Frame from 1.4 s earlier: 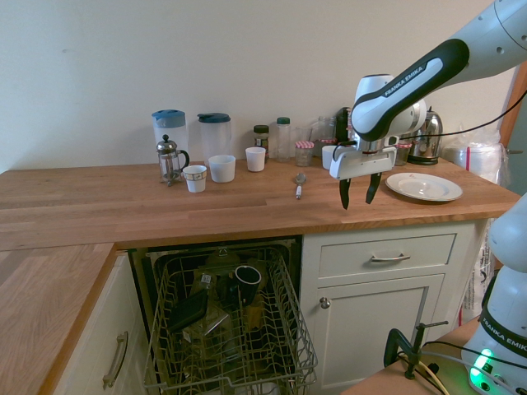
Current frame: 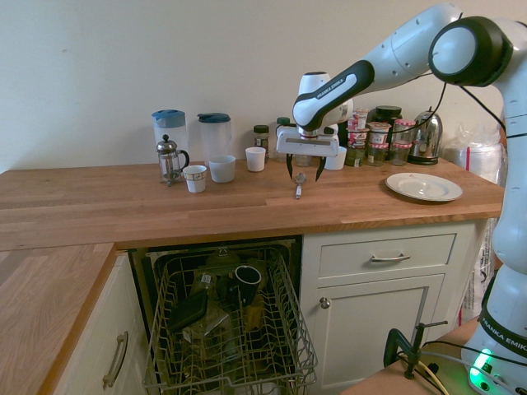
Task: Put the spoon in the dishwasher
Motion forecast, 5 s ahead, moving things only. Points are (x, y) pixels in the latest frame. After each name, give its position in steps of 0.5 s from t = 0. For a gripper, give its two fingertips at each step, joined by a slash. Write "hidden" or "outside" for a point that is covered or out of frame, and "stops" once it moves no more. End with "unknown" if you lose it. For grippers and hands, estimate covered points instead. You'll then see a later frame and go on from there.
metal spoon with white handle: (299, 185) (299, 185) (299, 185) (299, 185) (299, 185) (300, 185) (298, 177) (289, 169) (278, 193) (272, 219) (269, 256)
robot gripper: (291, 179)/(316, 181) (290, 183)/(313, 186) (290, 187)/(313, 190) (293, 188)/(314, 191) (296, 188)/(309, 190) (298, 187)/(305, 188) (296, 179)/(301, 179) (286, 171)/(291, 172) (277, 194)/(282, 194) (270, 221)/(277, 221) (265, 252)/(272, 252)

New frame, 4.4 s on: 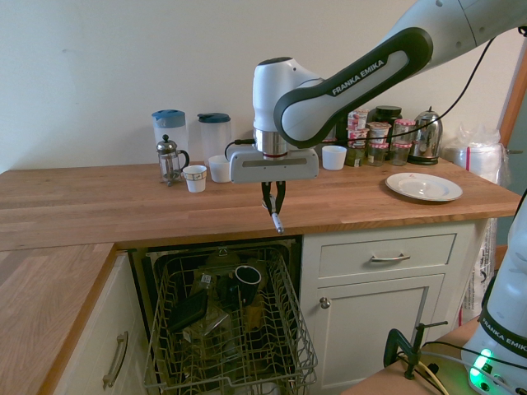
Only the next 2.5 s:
metal spoon with white handle: (273, 212) (269, 248) (267, 290) (265, 328) (265, 346) (261, 347)
robot gripper: (271, 215)/(278, 215) (265, 245)/(273, 244) (263, 286)/(270, 285) (262, 324)/(268, 323) (262, 343)/(269, 341) (258, 345)/(265, 343)

